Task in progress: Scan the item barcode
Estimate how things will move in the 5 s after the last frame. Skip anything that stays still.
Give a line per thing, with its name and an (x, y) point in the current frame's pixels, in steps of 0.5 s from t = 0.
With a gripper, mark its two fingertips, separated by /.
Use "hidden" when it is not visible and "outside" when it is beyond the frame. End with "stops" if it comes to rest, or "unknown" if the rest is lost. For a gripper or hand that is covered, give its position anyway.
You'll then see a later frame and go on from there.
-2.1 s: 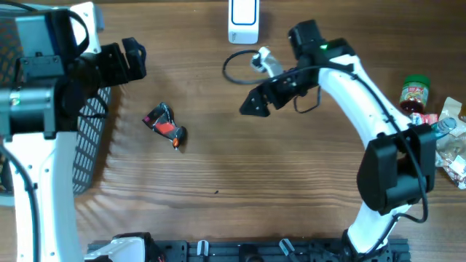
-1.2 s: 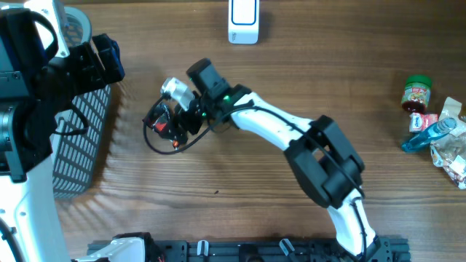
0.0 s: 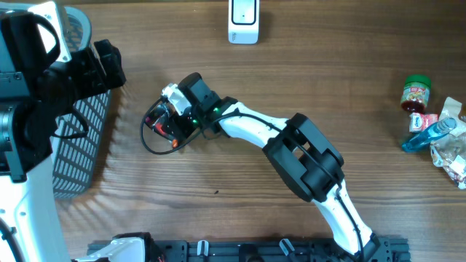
black and red packet: (164, 124) (162, 122) (201, 110) (240, 98) (248, 97) (248, 97) (248, 98) (248, 98) (246, 100) (245, 101) hidden
robot's left gripper: (65, 68)/(116, 54) (66, 70)/(116, 56) (66, 71)/(117, 57) (95, 64)/(143, 55) (99, 64)/(146, 54) (99, 64)/(146, 54) (99, 64)/(146, 54) (99, 68)/(146, 59) stops
robot's right gripper: (163, 128)/(173, 119) (165, 124)/(167, 123) (208, 107)/(209, 107) (244, 103)/(257, 99) (248, 102)/(254, 100) (250, 114)/(270, 108) (244, 101)/(266, 95) (237, 98)/(253, 94) (241, 100)/(250, 98) (243, 103)/(244, 103) (251, 93)/(252, 93)

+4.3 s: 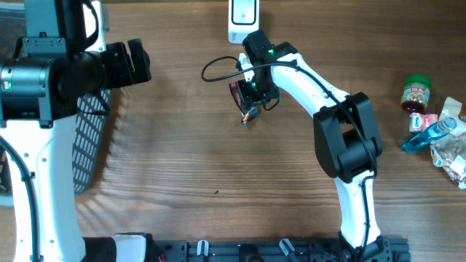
black and red packet: (245, 101) hidden hidden hidden hidden hidden hidden hidden hidden (240, 16) (230, 16)
robot's right gripper: (243, 104)/(248, 103) (243, 100)/(244, 100) (278, 55)/(279, 55) outside outside outside outside outside (250, 4)/(251, 3) outside (236, 9)/(236, 10)

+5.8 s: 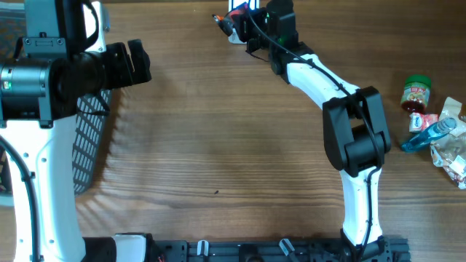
black and red packet: (233, 19) (330, 32) (408, 42) hidden (445, 95) stops
robot's left gripper: (99, 70)/(146, 61) (99, 70)/(146, 61) (100, 70)/(146, 61) (100, 70)/(146, 61) (100, 65)/(147, 56) outside (34, 14)/(101, 16) (48, 49)/(122, 67) (37, 102)/(120, 124) outside/(70, 131) outside
robot's right gripper: (233, 17)/(233, 17) (244, 32)/(244, 33) (454, 52)/(454, 53) (461, 92)/(462, 93) outside outside outside outside outside outside outside

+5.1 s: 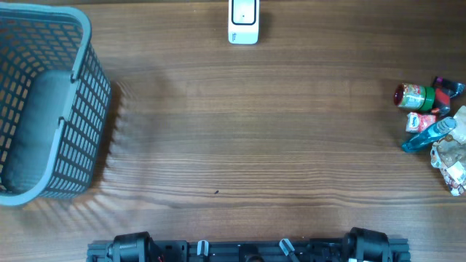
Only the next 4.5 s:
robot's left gripper: outside outside outside/(77, 260) (70, 196)/(142, 212) (108, 129)/(159, 142) (117, 139)/(157, 140) stops
robot's right gripper: outside (386, 127)/(421, 124) (358, 129)/(388, 137) (361, 129)/(390, 139) (361, 129)/(390, 139) (361, 129)/(390, 139) (361, 129)/(390, 139) (364, 128)/(394, 139) (356, 129)/(389, 137) (355, 129)/(390, 137)

